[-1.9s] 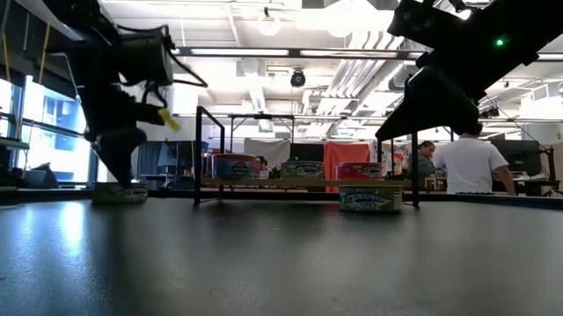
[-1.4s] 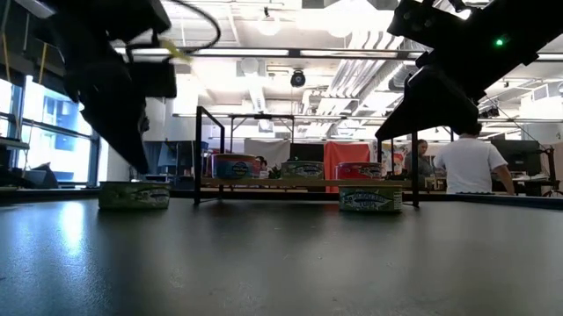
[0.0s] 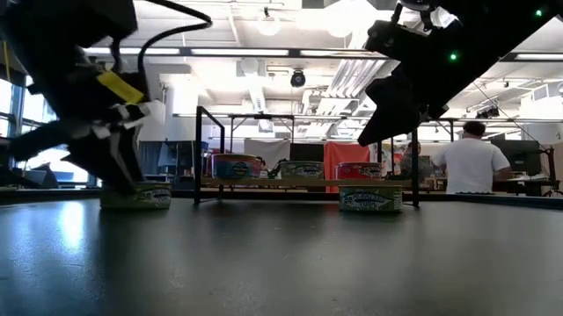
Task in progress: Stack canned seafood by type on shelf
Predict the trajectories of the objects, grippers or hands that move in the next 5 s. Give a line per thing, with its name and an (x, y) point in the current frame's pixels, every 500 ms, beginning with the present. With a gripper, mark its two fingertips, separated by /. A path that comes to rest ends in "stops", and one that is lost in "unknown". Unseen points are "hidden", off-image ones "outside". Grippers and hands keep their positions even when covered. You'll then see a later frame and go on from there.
green tuna can: (135, 196) (188, 183) (219, 169) (228, 167) (267, 113) (296, 100) (304, 139) (304, 145) (303, 152) (303, 158) (303, 158)
left gripper: (133, 195)/(142, 184) (184, 167)/(191, 160) (213, 146)/(219, 141) (220, 138)/(225, 133) (196, 141)/(202, 136) (180, 143)/(186, 139) (180, 144)/(186, 140) (177, 143)/(182, 138) (174, 142)/(179, 137) (171, 140)/(176, 136) (171, 123)/(177, 118)
right gripper: (362, 147)/(358, 141) (326, 135)/(322, 130) (274, 155)/(274, 134) (242, 170)/(249, 141) (271, 110)/(280, 93) (297, 96)/(304, 87) (304, 138)/(310, 132) (296, 132)/(299, 127) (288, 126)/(287, 122) (280, 119)/(276, 117) (309, 108)/(305, 105)

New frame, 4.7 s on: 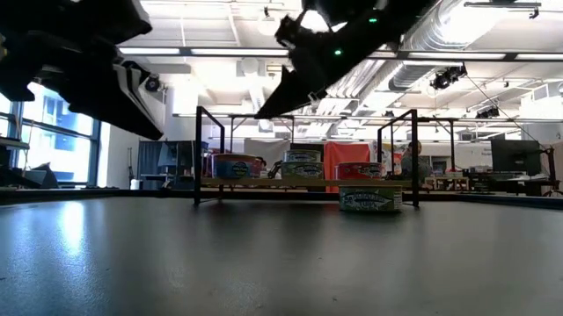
blue Wild Planet can: hidden hidden hidden hidden hidden hidden (251, 195) (239, 195) (250, 195) (263, 183) (272, 171)
left gripper: (157, 140)/(163, 135) (181, 111)/(186, 106) (186, 113)/(192, 107) (191, 109)/(196, 103) (206, 118)/(211, 113) (221, 127)/(225, 123) (221, 118)/(226, 113) (199, 165)/(218, 152) (218, 181)/(229, 170) (246, 162)/(253, 153) (266, 143)/(272, 136)
right gripper: (259, 119)/(254, 117) (343, 100)/(339, 97) outside outside outside outside (296, 164)/(292, 158) (281, 140)/(276, 134) (278, 105)/(272, 98) (308, 152)/(296, 132) (306, 189)/(303, 154)

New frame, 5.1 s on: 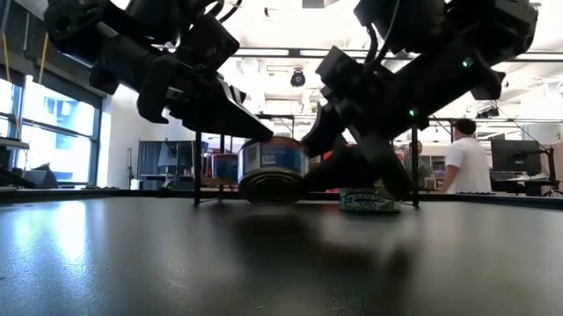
blue Wild Planet can: (273, 170) (272, 173) (263, 176) (263, 177) (257, 176) (250, 110) (242, 45) (240, 34) (239, 31) (238, 36) (244, 62)
left gripper: (267, 141)/(274, 134) (268, 111)/(274, 104) (268, 115)/(281, 103) (262, 172)/(268, 155) (259, 176)/(262, 158) (249, 106)/(255, 103) (239, 37)/(248, 48) (233, 26)/(244, 39) (232, 24)/(244, 37) (231, 28)/(242, 41) (235, 56)/(243, 64)
right gripper: (293, 188)/(297, 149) (290, 186)/(299, 158) (278, 177)/(286, 161) (278, 177)/(286, 162) (294, 190)/(293, 177) (271, 138)/(272, 129) (249, 86)/(251, 80) (243, 82)/(229, 74) (241, 78)/(224, 71) (241, 83)/(224, 75) (244, 85)/(239, 81)

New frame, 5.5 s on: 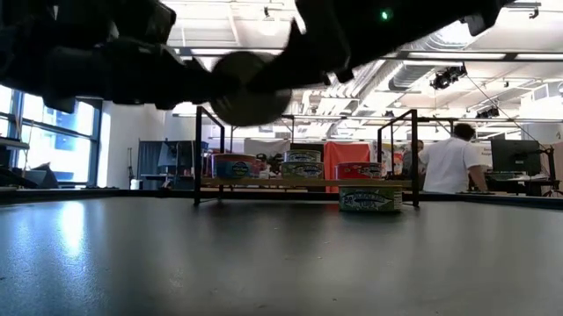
blue Wild Planet can: (250, 89) (265, 155) (260, 167) (254, 176) (257, 122) (251, 95) (253, 121) (258, 142) (262, 153) (254, 167) (254, 127)
left gripper: (239, 84)/(245, 86) (257, 116)/(265, 108) (265, 151)/(274, 138) (259, 161)/(268, 146) (261, 100)/(264, 103) (249, 70)/(252, 76) (248, 73)/(252, 71) (259, 108)/(266, 98) (266, 136)/(275, 119) (258, 151)/(269, 134) (256, 116)/(265, 103)
right gripper: (246, 87)/(254, 88) (264, 151)/(274, 148) (265, 161)/(273, 156) (277, 169)/(279, 162) (300, 161)/(296, 155) (265, 90)/(272, 94) (262, 114)/(269, 115) (265, 135)/(273, 133) (268, 145)/(276, 142) (269, 146)/(270, 141) (285, 150)/(281, 144)

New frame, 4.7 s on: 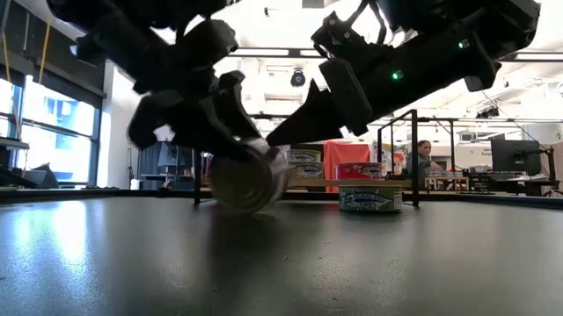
blue Wild Planet can: (249, 175) (258, 96) (253, 122) (244, 143) (242, 145) (242, 147) stops
left gripper: (252, 159)/(264, 143) (259, 87)/(267, 75) (255, 118)/(259, 106) (237, 145)/(251, 131) (230, 148)/(251, 132) (239, 120)/(257, 106) (251, 83)/(265, 74) (264, 46)/(272, 41) (220, 57)/(230, 51) (173, 84)/(186, 76) (169, 131)/(182, 120)
right gripper: (270, 146)/(267, 140) (295, 153)/(290, 147) (295, 153)/(290, 147) (295, 153)/(290, 147) (295, 153)/(290, 147) (319, 132)/(314, 126) (349, 106)/(344, 100) (379, 81)/(374, 74) (371, 97)/(365, 89) (360, 121)/(353, 112) (375, 133)/(369, 127)

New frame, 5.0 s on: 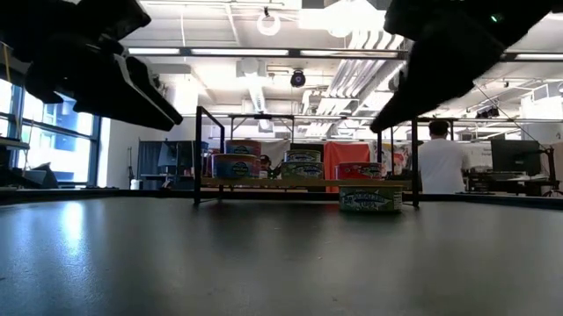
green tuna can: (370, 198) (370, 198) (350, 198) (298, 199) (264, 200) (265, 200) (253, 199) (256, 199) (263, 195) (270, 185) (276, 175)
left gripper: (169, 131)/(182, 120) (186, 120)/(194, 113) (201, 112)/(208, 106) (206, 136)/(227, 126) (217, 181)/(244, 165) (243, 183)/(252, 170) (234, 158)/(240, 151) (223, 178)/(233, 167) (234, 196)/(248, 179) (250, 178)/(260, 165) (266, 161)/(272, 151)
right gripper: (375, 133)/(369, 127) (364, 192)/(360, 179) (349, 195)/(344, 186) (293, 185)/(289, 179) (255, 149)/(249, 142) (297, 82)/(292, 75) (330, 77)/(326, 70) (289, 119)/(285, 112) (282, 117)/(277, 106) (290, 137)/(286, 117) (298, 157)/(296, 127)

